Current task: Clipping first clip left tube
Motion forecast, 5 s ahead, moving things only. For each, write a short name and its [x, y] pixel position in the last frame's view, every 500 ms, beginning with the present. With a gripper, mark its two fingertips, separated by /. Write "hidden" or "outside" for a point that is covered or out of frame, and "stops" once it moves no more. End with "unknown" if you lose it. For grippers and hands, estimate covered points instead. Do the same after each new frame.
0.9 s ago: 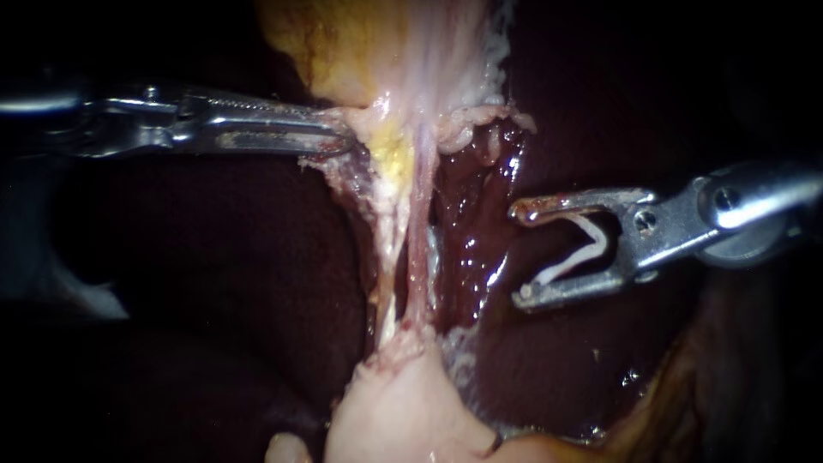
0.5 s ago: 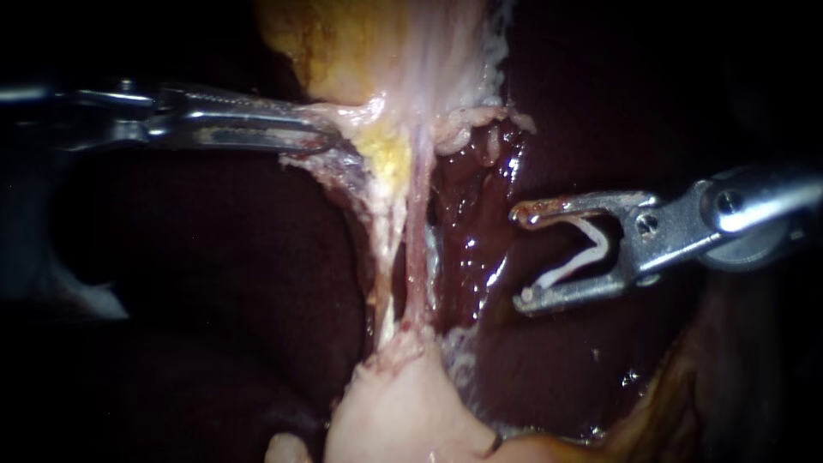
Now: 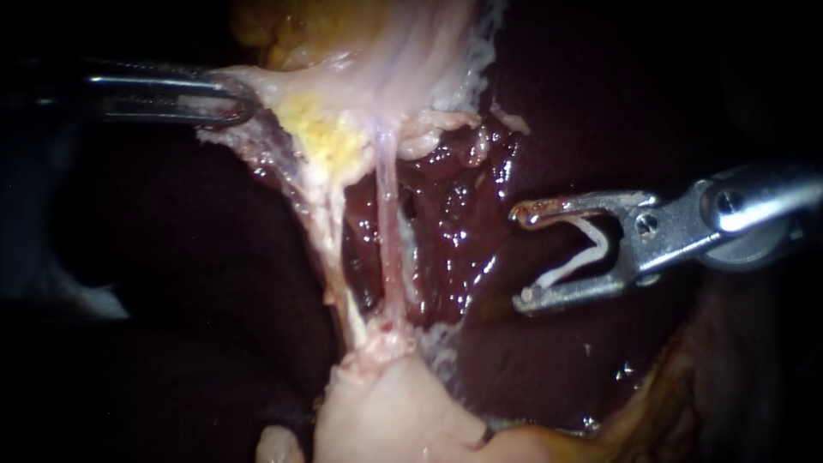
white surgical clip: [575, 251] [496, 287] [427, 301] [417, 298] [392, 306] [341, 325] [316, 335] [306, 363] [302, 381] [299, 389] [291, 391]
whitish tube (cystic duct): [333, 261] [336, 263] [337, 265] [338, 265] [336, 265] [325, 267] [318, 271] [311, 285] [306, 295] stops
left gripper: [253, 99]/[249, 116] [257, 103]/[253, 120] [259, 105]/[255, 122] [261, 105]/[257, 122] [261, 106]/[258, 122] [263, 107]/[259, 123] stops
right gripper: [513, 213]/[517, 305] [436, 252]/[434, 340] [373, 269]/[369, 354] [372, 270]/[364, 346] [344, 280]/[343, 355] [292, 300]/[292, 373] [267, 310]/[266, 381] [255, 337]/[255, 411] [248, 357]/[250, 430] [244, 367]/[247, 438] [240, 390]/[242, 416]

